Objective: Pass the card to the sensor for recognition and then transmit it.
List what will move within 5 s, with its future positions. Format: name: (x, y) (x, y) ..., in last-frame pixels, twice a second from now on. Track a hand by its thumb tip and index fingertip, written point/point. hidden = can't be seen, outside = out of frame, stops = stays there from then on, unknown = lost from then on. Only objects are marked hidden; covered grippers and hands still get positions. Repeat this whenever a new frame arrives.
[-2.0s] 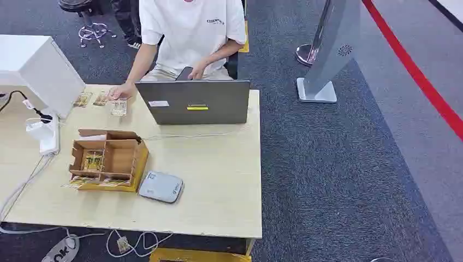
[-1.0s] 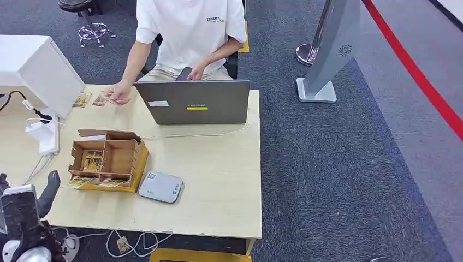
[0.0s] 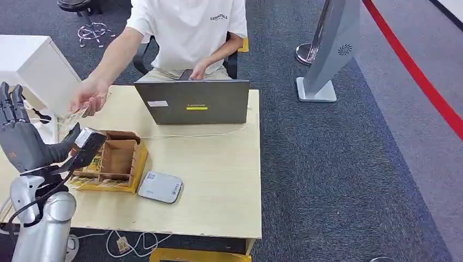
pale printed card: (74, 116) (67, 102) (87, 114) (182, 177) (171, 187) (159, 183) (150, 180) (166, 176) (117, 128) (98, 108) (99, 101)
black smartphone: (184, 78) (183, 77) (179, 73) (169, 72) (164, 68) (165, 69) (165, 70) (166, 71) (163, 73) (157, 76) (156, 76)
robot hand: (77, 124)/(19, 86) (68, 106)/(66, 98) (92, 117)/(90, 110) (180, 181)/(183, 173) (174, 190)/(177, 184) (163, 187)/(167, 180) (154, 183)/(158, 176) (167, 178)/(169, 169) (119, 133)/(118, 126) (101, 114)/(97, 106) (106, 115)/(95, 86)
human hand on the left: (82, 108)/(72, 110) (68, 92)/(74, 98) (155, 76)/(153, 80) (162, 70)/(161, 77) (158, 66)/(157, 76) (158, 67)/(158, 76) (158, 67)/(157, 77) (158, 68)/(158, 77) (156, 70)/(155, 79) (151, 70)/(148, 80) (150, 69)/(147, 80)
human hand on the right: (190, 77)/(196, 81) (189, 78)/(195, 81) (186, 77)/(190, 80) (175, 70)/(176, 76) (161, 1)/(155, 1) outside outside outside (137, 48)/(142, 63) (103, 87)/(113, 97) (98, 95)/(102, 102)

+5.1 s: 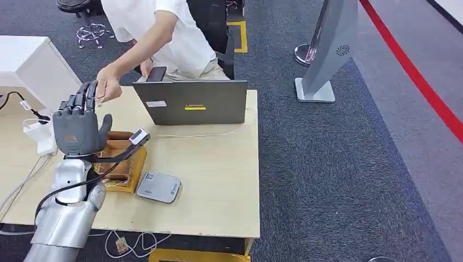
pale printed card: (100, 100) (130, 109) (135, 106) stops
gold printed card: (112, 183) hidden (112, 183) (112, 183) (112, 183) (112, 183) (112, 183) (112, 183) (112, 182) (113, 179) (122, 179)
black smartphone: (156, 76) (156, 76) (156, 75) (156, 75) (161, 72) (165, 69) stops
robot hand: (109, 116)/(95, 82) (130, 172)/(131, 134) (120, 228)/(129, 189) (92, 213)/(92, 176) (102, 204)/(101, 167) (113, 195)/(110, 159) (118, 192)/(117, 156) (118, 191)/(117, 155) (118, 186)/(118, 164) (115, 182)/(116, 173) (126, 182)/(126, 174)
human hand on the left: (150, 69)/(148, 80) (150, 69)/(148, 80) (150, 69)/(147, 79) (150, 68)/(148, 78) (154, 67)/(152, 77) (158, 65)/(156, 75) stops
human hand on the right: (98, 95)/(101, 101) (127, 92)/(131, 99) (133, 66)/(137, 71) (111, 7)/(109, 15) outside outside outside outside outside outside outside

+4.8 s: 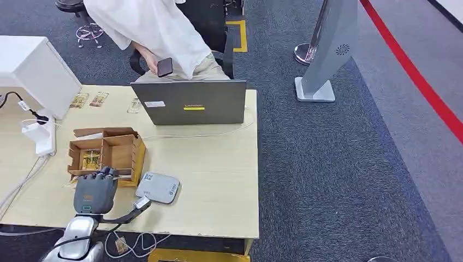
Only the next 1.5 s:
gold printed card: (111, 178) (137, 180) (114, 137) (90, 93)
robot hand: (114, 181)/(115, 173) (143, 184)/(143, 174) (118, 141)/(116, 130) (93, 98)/(88, 86)
human hand on the right: outside (116, 20)/(118, 33) (102, 42)/(103, 53) (87, 64)/(88, 72)

